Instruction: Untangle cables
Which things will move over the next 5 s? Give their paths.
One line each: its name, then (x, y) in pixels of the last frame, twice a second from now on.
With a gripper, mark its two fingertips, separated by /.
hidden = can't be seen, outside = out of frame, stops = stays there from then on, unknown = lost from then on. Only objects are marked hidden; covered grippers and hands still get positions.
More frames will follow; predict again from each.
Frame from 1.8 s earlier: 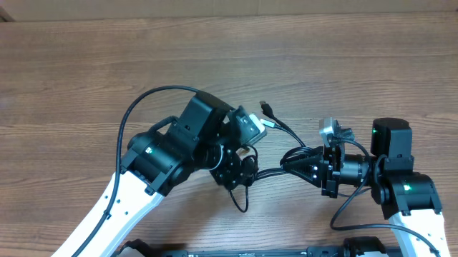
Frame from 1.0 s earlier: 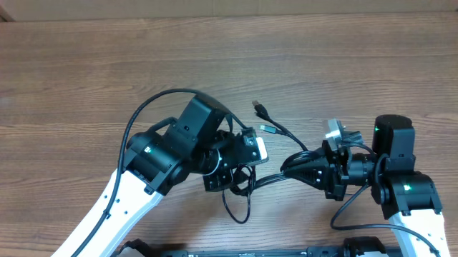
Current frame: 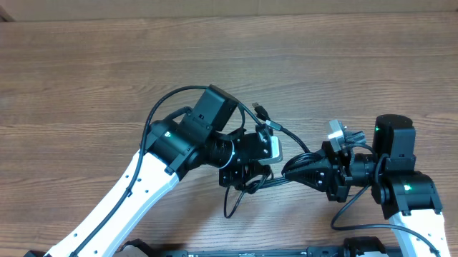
tangled black cables: (270, 167) (263, 154) (255, 139) (252, 123) (258, 125) (265, 128) (276, 140) (287, 152) (292, 148) (293, 140) (281, 132)
robot's left gripper: (267, 170)/(267, 172) (252, 146)/(252, 146) (246, 125)/(246, 125) (237, 114)/(237, 114) (254, 110)/(254, 110) (260, 117)/(260, 117) (278, 132)/(278, 132) (292, 149)/(292, 149) (290, 146)/(290, 146) (288, 145)/(288, 145) (268, 124)/(268, 124)
robot's right gripper: (286, 173)/(286, 173) (285, 161)/(285, 161) (283, 153)/(298, 140) (283, 151)/(299, 140) (283, 149)/(292, 136) (288, 167)/(284, 145) (288, 174)/(283, 148) (285, 165)/(286, 145) (284, 153)/(293, 142) (289, 141)/(304, 140) (294, 138)/(317, 143)

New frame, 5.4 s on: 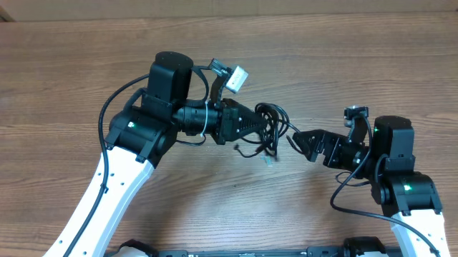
tangled black cables: (270, 128) (249, 126) (250, 132) (278, 151) (293, 160) (299, 153) (300, 149) (296, 147) (291, 147) stops
robot's left gripper: (265, 123)/(265, 123) (218, 119)/(219, 119) (237, 126)/(237, 126) (271, 146)/(271, 147) (280, 141)/(287, 151) (248, 146)/(279, 158) (248, 138)/(284, 139) (263, 136)/(277, 147) (265, 135)/(275, 149) (274, 144)/(274, 144) (276, 145)/(276, 145)
robot's right gripper: (295, 138)/(319, 141) (288, 144)/(309, 140) (287, 156)/(310, 147) (284, 160)/(296, 148) (290, 155)/(290, 155) (301, 134)/(301, 134) (307, 130)/(307, 130) (303, 132)/(303, 132) (293, 129)/(293, 129) (291, 131)/(291, 131) (308, 117)/(313, 146)

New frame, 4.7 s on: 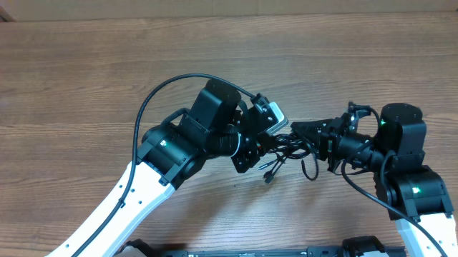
tangled black cables: (289, 149) (291, 151) (255, 120) (285, 110) (301, 104) (306, 100) (307, 97) (301, 89) (302, 97) (274, 119) (267, 133)
robot's left gripper: (275, 144)/(275, 144) (276, 145)/(276, 145) (245, 123)/(246, 124) (275, 108)/(275, 108) (288, 108)/(288, 108) (301, 102)/(301, 102) (297, 85)/(297, 85) (284, 71)/(284, 71) (284, 73)/(284, 74) (259, 104)/(259, 104) (248, 113)/(249, 113)
robot's right gripper: (293, 128)/(293, 129) (315, 121)/(324, 156) (328, 136)/(344, 170) (301, 126)/(319, 150) (298, 125)/(315, 150) (294, 127)/(314, 150) (302, 130)/(324, 154) (304, 130)/(327, 154) (316, 141)/(316, 141) (313, 142)/(313, 142) (300, 138)/(300, 138)

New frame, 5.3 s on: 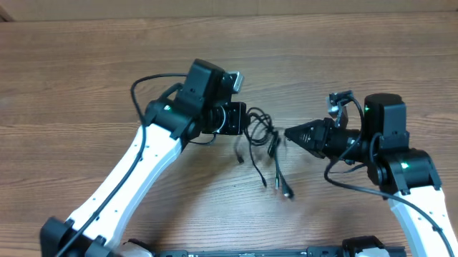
tangled black cables: (263, 141) (263, 146) (271, 150) (279, 155) (281, 156) (282, 157) (284, 160) (285, 158) (288, 143) stops
robot's left gripper: (247, 121)/(247, 121) (254, 121)/(254, 121) (273, 127)/(273, 127) (280, 136)/(280, 136) (281, 148)/(281, 148) (280, 150)/(280, 150) (280, 150)/(280, 150) (262, 135)/(269, 145) (250, 140)/(266, 146) (267, 143)/(268, 143) (258, 141)/(258, 141)
robot's right gripper: (287, 134)/(287, 134) (283, 140)/(286, 141) (302, 139)/(317, 143) (306, 148)/(314, 149) (296, 146)/(306, 143) (284, 147)/(309, 131) (283, 152)/(284, 149) (287, 150)/(287, 150) (290, 127)/(290, 127) stops

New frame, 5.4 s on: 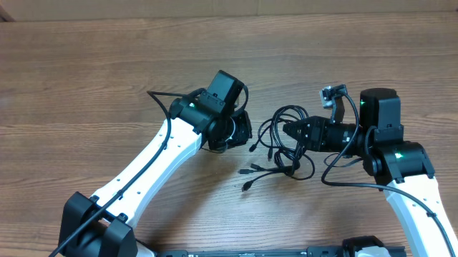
tangled black cables: (286, 144) (291, 146) (290, 146) (287, 146) (286, 148) (283, 144) (285, 142) (290, 144) (293, 142) (296, 146) (298, 145)
robot's left gripper: (245, 139)/(247, 139) (241, 148)/(265, 139) (260, 154)/(279, 147) (259, 154)/(281, 145) (268, 149)/(273, 146) (239, 142)/(239, 142) (236, 106)/(236, 106) (266, 94)/(266, 95) (248, 71)/(256, 79) (235, 92)/(252, 109) (243, 119)/(269, 138)
robot's right gripper: (287, 129)/(287, 129) (292, 129)/(292, 129) (292, 129)/(292, 129) (287, 131)/(287, 131) (285, 131)/(285, 131) (291, 136)/(291, 136) (295, 143)/(295, 143) (302, 149)/(302, 149) (304, 148)/(305, 148) (306, 148)/(306, 148) (305, 144)/(306, 144)

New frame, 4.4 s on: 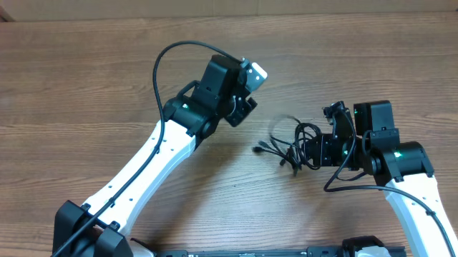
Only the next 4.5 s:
robot's left gripper: (235, 87)/(250, 102) (242, 113)/(265, 134) (248, 139)/(279, 135) (258, 155)/(284, 135) (254, 153)/(274, 132) (260, 147)/(279, 125) (273, 144)/(281, 135) (277, 138)/(277, 138) (264, 123)/(264, 123) (237, 101)/(237, 100)
robot's right gripper: (305, 148)/(305, 148) (306, 145)/(306, 145) (305, 142)/(305, 142) (297, 136)/(297, 136) (295, 137)/(295, 137) (295, 139)/(295, 139) (295, 141)/(295, 141) (295, 143)/(295, 143) (303, 145)/(303, 145) (306, 146)/(306, 146)

